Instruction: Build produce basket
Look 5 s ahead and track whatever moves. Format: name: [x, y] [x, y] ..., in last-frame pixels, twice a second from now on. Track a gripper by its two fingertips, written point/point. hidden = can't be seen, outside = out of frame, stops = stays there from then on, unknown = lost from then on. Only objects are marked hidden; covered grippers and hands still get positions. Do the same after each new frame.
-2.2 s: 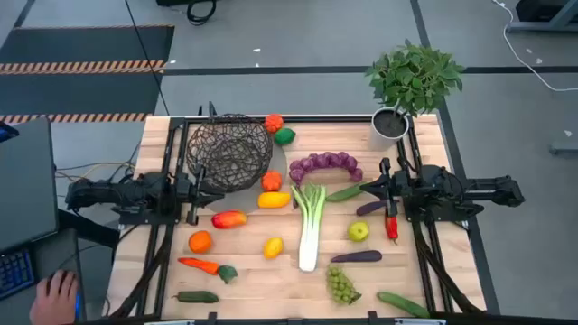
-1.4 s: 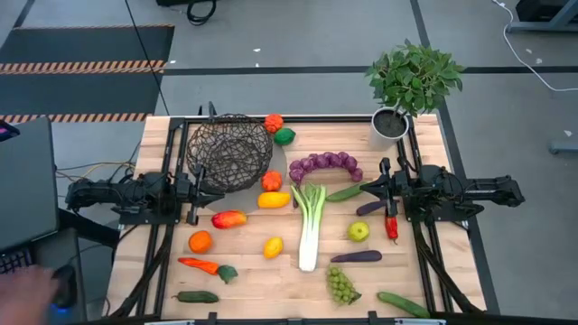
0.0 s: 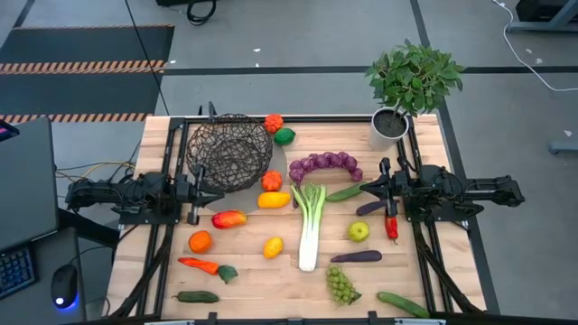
robot's left gripper: [226, 195]/[225, 197] [221, 169]/[221, 170] [240, 159]/[240, 161] [254, 144]/[255, 146] [255, 152]/[255, 155] [242, 179]/[243, 193] [222, 217]/[221, 233] [222, 242]/[219, 259] [218, 263]/[214, 281] [206, 260]/[202, 277] [210, 261]/[206, 276]
robot's right gripper: [359, 187]/[359, 187] [359, 186]/[359, 186] [380, 140]/[380, 140] [356, 132]/[356, 132] [312, 148]/[312, 148] [305, 177]/[305, 176] [318, 205]/[320, 198] [349, 205]/[352, 193] [363, 214]/[367, 202] [366, 220]/[371, 207] [366, 220]/[373, 210]

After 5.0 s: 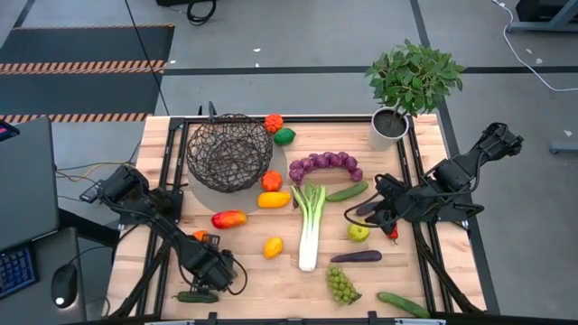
orange carrot: hidden [213, 267] hidden [241, 162] [240, 162] [239, 162] stops
robot's left gripper: [210, 261]/[206, 276] [211, 264]/[210, 272] [226, 238]/[226, 247] [243, 165]/[246, 173] [230, 143]/[237, 157] [259, 157]/[264, 172] [283, 185]/[285, 201] [279, 189]/[278, 206] [276, 192]/[275, 208] [273, 195]/[273, 210] [279, 197]/[280, 209]
robot's right gripper: [366, 220]/[373, 210] [363, 214]/[371, 205] [363, 214]/[371, 205] [358, 209]/[366, 199] [353, 192]/[364, 186] [355, 197]/[365, 191] [383, 225]/[392, 216] [387, 223]/[396, 213] [384, 223]/[393, 213] [383, 227]/[392, 217] [384, 228]/[393, 218]

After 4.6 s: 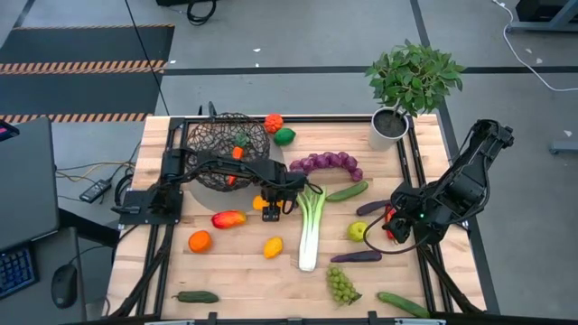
yellow mango: [268, 201] [275, 201] [266, 168] [254, 141] [240, 140] [239, 164] stops
robot's left gripper: [273, 195]/[273, 211] [280, 195]/[282, 207] [277, 164]/[281, 177] [253, 126]/[261, 137] [243, 131]/[253, 142] [242, 134]/[253, 149] [265, 164]/[265, 184] [269, 177]/[264, 197] [260, 215]/[268, 234] [263, 229]/[280, 243] [267, 236]/[283, 249]
robot's right gripper: [383, 227]/[392, 217] [385, 229]/[394, 219] [382, 228]/[391, 218] [375, 220]/[384, 212] [372, 215]/[382, 208] [371, 213]/[382, 205] [374, 217]/[383, 208] [372, 217]/[382, 208] [374, 222]/[382, 212] [379, 230]/[385, 217] [382, 234]/[387, 221]

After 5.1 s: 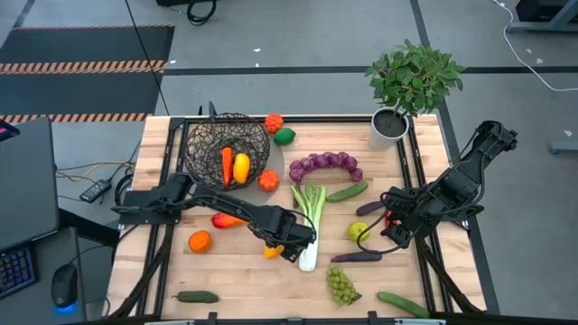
yellow lemon: [273, 247] [272, 249] [271, 239] [259, 196] [247, 165] [239, 144] hidden [246, 146] hidden hidden hidden
robot's left gripper: [268, 240]/[284, 252] [267, 245]/[281, 257] [269, 238]/[280, 248] [257, 179]/[267, 191] [238, 133]/[248, 147] [235, 128]/[246, 143] [271, 155]/[284, 168] [278, 179]/[292, 194] [281, 168]/[292, 184] [272, 168]/[282, 183] [267, 169]/[278, 184]
robot's right gripper: [382, 234]/[387, 221] [382, 233]/[387, 220] [381, 233]/[387, 220] [375, 225]/[383, 214] [366, 214]/[376, 207] [364, 210]/[375, 204] [370, 212]/[381, 203] [361, 205]/[368, 194] [347, 202]/[349, 187] [348, 202]/[347, 188] [344, 205]/[345, 194]

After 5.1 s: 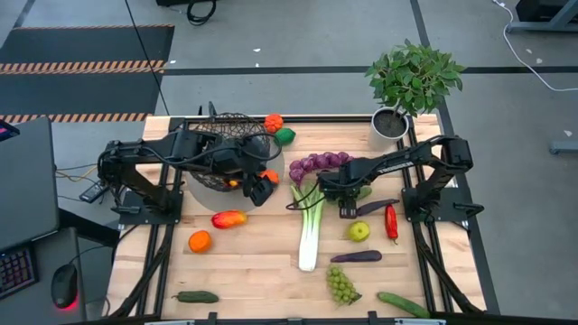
green cucumber: [349, 194] [343, 190] [313, 179] [293, 162] [288, 155] [289, 149] [287, 147] [273, 145] [232, 146] [217, 153] [219, 157]
robot's left gripper: [265, 169]/[276, 185] [264, 159]/[273, 176] [258, 127]/[269, 141] [269, 123]/[278, 136] [283, 121]/[292, 132] [291, 131]/[301, 142] [293, 131]/[299, 138] [278, 133]/[284, 139] [237, 130]/[243, 137] [217, 140]/[224, 146] [219, 139]/[229, 146]
robot's right gripper: [344, 204]/[345, 195] [339, 198]/[341, 191] [303, 178]/[306, 173] [288, 160]/[290, 155] [287, 152]/[288, 148] [288, 146]/[288, 142] [287, 147]/[288, 143] [288, 158]/[291, 151] [305, 187]/[312, 181] [314, 193]/[322, 186] [329, 200]/[337, 193]

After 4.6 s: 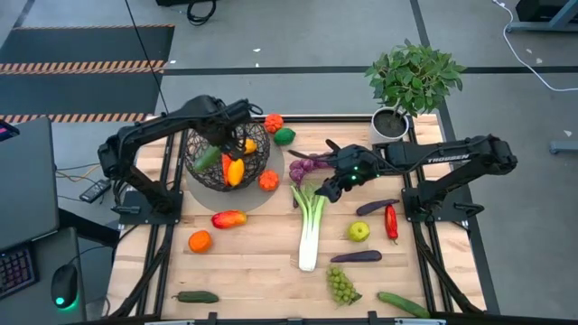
green cucumber: [214, 154] [220, 157] [225, 160] stops
purple eggplant: [376, 207] [376, 207] [376, 207] [376, 207] [376, 207] [375, 207] [374, 207] [368, 205] [333, 187] [314, 174] [307, 174]
robot's left gripper: [220, 142]/[227, 148] [218, 138]/[230, 147] [236, 150]/[250, 159] [271, 145]/[280, 157] [279, 138]/[287, 152] [285, 156]/[294, 169] [289, 168]/[299, 182] [287, 166]/[298, 180] [286, 156]/[297, 170] [292, 145]/[305, 158] [300, 149]/[312, 162]
robot's right gripper: [316, 192]/[324, 186] [336, 205]/[345, 197] [376, 220]/[388, 212] [377, 221]/[391, 211] [376, 214]/[381, 199] [381, 210]/[380, 195] [376, 213]/[376, 205] [366, 207]/[367, 204] [334, 188]/[335, 186] [314, 176]/[315, 175] [305, 171]/[306, 169]

